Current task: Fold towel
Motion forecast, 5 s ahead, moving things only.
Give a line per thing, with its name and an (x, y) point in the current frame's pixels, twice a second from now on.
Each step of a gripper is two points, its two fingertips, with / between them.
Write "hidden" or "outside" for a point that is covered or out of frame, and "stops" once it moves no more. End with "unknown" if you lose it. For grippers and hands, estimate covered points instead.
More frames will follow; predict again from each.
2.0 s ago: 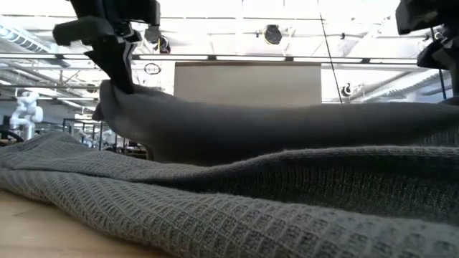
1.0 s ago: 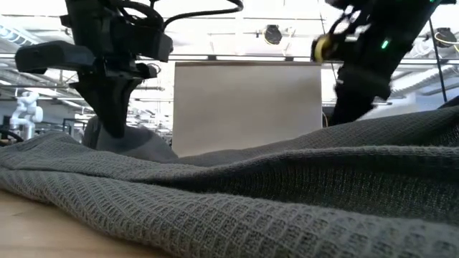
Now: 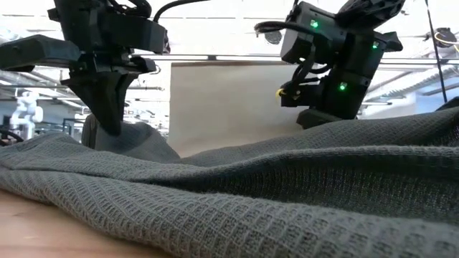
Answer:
gray waffle-weave towel: (251, 182) (252, 178) (257, 163) (261, 148) (260, 162) (247, 192) stops
robot's left gripper: (117, 133)/(117, 133) (127, 127)/(127, 127) (162, 57)/(162, 57) (164, 72)/(164, 72) (152, 110)/(148, 115) (149, 117)/(139, 131) (165, 139)/(154, 150) (177, 141)/(169, 150) (187, 153)/(178, 159) (184, 158)/(179, 160) (184, 160)/(178, 163)
robot's right gripper: (317, 180)/(318, 179) (320, 116)/(320, 116) (330, 20)/(330, 20) (359, 4)/(359, 4) (420, 72)/(420, 72) outside outside outside/(445, 100) outside/(445, 99) outside/(438, 93) outside/(438, 92)

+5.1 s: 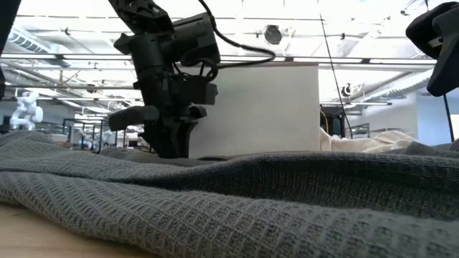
robot's left gripper: (182, 170)/(175, 173) (182, 156)/(180, 158) (170, 153)/(170, 153) (153, 145)/(145, 151) (126, 131)/(116, 138) (76, 166)/(59, 175) (50, 171)/(24, 180) (32, 172)/(2, 181) (23, 173)/outside (27, 172)/outside (29, 172)/outside
robot's right gripper: outside/(438, 92) outside/(438, 91) outside/(432, 88) (293, 74)/(291, 78) (225, 129)/(233, 128) (198, 146)/(207, 145) (188, 157)/(198, 152) (193, 167)/(196, 166) (179, 134)/(179, 134) (161, 128)/(163, 128) (263, 147)/(246, 142)

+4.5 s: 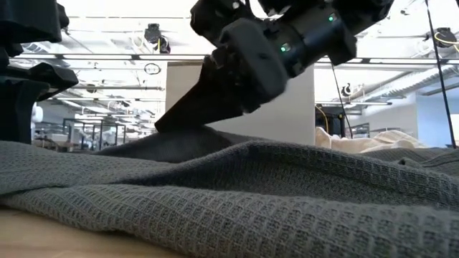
gray waffle-weave towel: (246, 190) (247, 192) (247, 193) (248, 193) (248, 193) (249, 193) (244, 195) (239, 198) (233, 200) stops
robot's left gripper: (27, 172)/outside (29, 172)/outside (39, 171)/(10, 180) (41, 170)/(13, 179) (41, 170)/(13, 179) (38, 172)/(9, 180) outside outside outside outside outside
robot's right gripper: (161, 128)/(163, 128) (263, 147)/(246, 142) (416, 150)/(376, 144) (431, 185)/(396, 176) (449, 168)/(447, 167) outside outside/(456, 135) (440, 146)/(421, 137) (439, 178)/(425, 169) (444, 160)/(433, 154) outside/(439, 155)

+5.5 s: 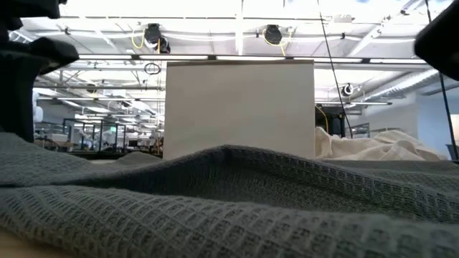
gray waffle-weave towel: (231, 200) (232, 201) (235, 201) (241, 198) (243, 196) (244, 194) (231, 188) (219, 182) (216, 176) (232, 191) (237, 196)
robot's left gripper: (28, 145)/outside (19, 142)/outside outside outside outside outside outside outside outside (5, 11)/(5, 11) (20, 57)/outside

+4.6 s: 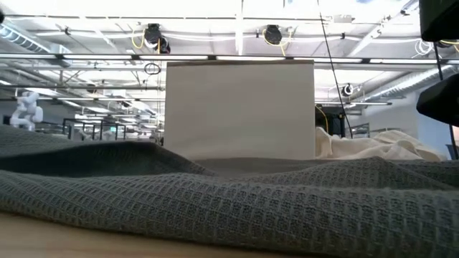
gray waffle-weave towel: (237, 196) (237, 196) (239, 198) (243, 200) (234, 180) (226, 149) (229, 128) (215, 135) (204, 161) (204, 166) (219, 178)
robot's left gripper: (1, 21)/(1, 21) (35, 67)/outside (82, 152)/(49, 175) (97, 148)/(84, 161) (90, 159)/(90, 159) (114, 37)/(114, 37) (89, 34)/(89, 34) (99, 46)/(99, 46) (96, 54)/(96, 54) (98, 62)/(98, 62) (89, 99)/(89, 99)
robot's right gripper: outside outside outside outside outside outside outside outside (446, 85)/(428, 91) outside/(456, 168) outside

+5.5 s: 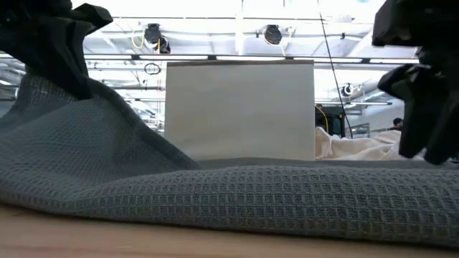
gray waffle-weave towel: (219, 178) (219, 179) (220, 179) (226, 179) (231, 179) (237, 161) (257, 145) (262, 155) (263, 163) (264, 171) (265, 178)
robot's left gripper: (90, 99)/(90, 99) (89, 98)/(89, 98) (89, 98)/(89, 98) (89, 98)/(89, 99) (89, 98)/(89, 98) (93, 97)/(93, 97) (138, 95)/(138, 95) (150, 111)/(150, 112) (163, 107)/(160, 114) (174, 111)/(167, 115) (174, 175)/(164, 184)
robot's right gripper: (432, 161)/(406, 156) (442, 205)/(412, 195) (440, 194)/(437, 193) (453, 141)/(446, 140) outside/(440, 140) outside (445, 74)/(445, 74) (424, 105)/(423, 105) (445, 138)/(430, 129) (458, 154)/(434, 145) outside

